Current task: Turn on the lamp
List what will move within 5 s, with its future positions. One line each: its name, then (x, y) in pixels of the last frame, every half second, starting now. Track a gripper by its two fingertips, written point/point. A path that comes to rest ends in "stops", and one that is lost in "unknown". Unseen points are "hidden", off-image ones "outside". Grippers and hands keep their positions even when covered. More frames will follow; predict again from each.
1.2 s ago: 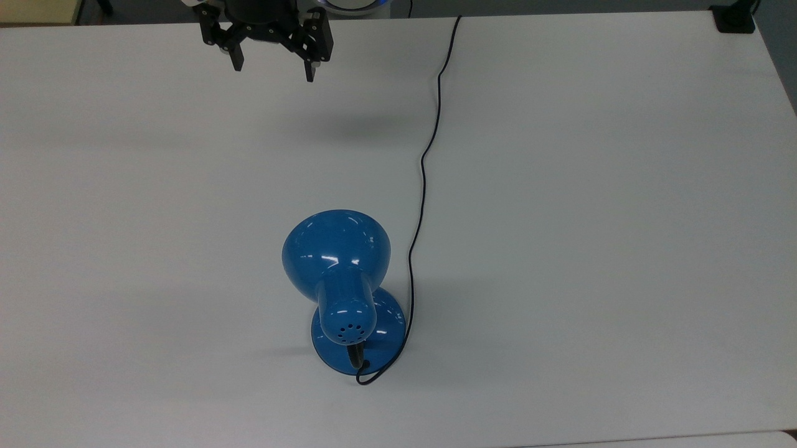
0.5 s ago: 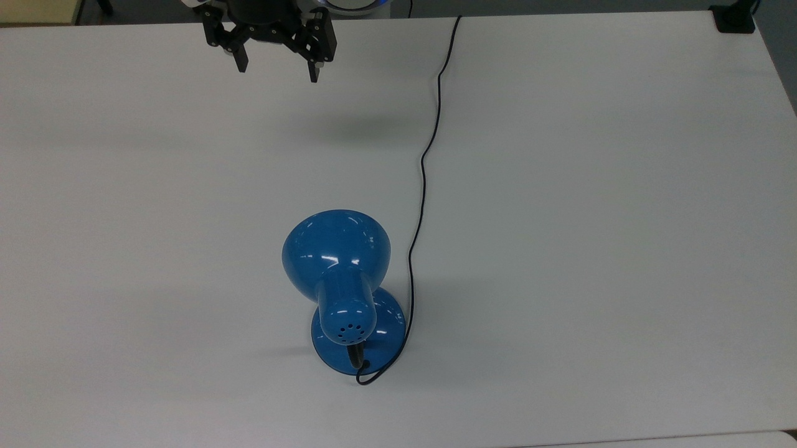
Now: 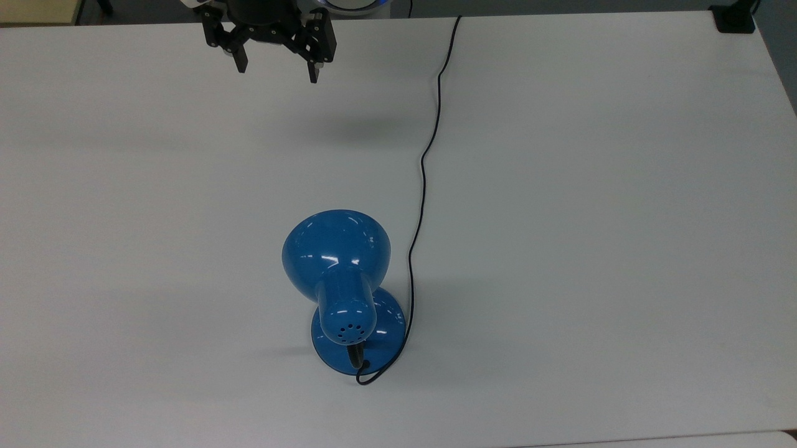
gripper: (247, 69)/(312, 77) (250, 81)/(313, 89) (285, 128)/(303, 129) (334, 210)/(334, 210) (348, 258)/(348, 258) (363, 276)/(364, 276) (365, 292)/(365, 292) (363, 300)/(364, 300) (363, 300)/(364, 300) (364, 302)/(364, 302) (360, 307)/(360, 307)

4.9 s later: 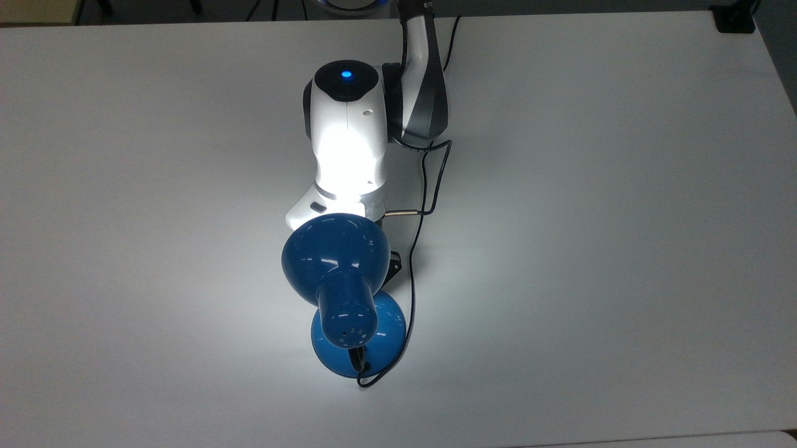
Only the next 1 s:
gripper: (363, 305)/(364, 305) (333, 286)/(334, 286) (319, 165)/(323, 165)

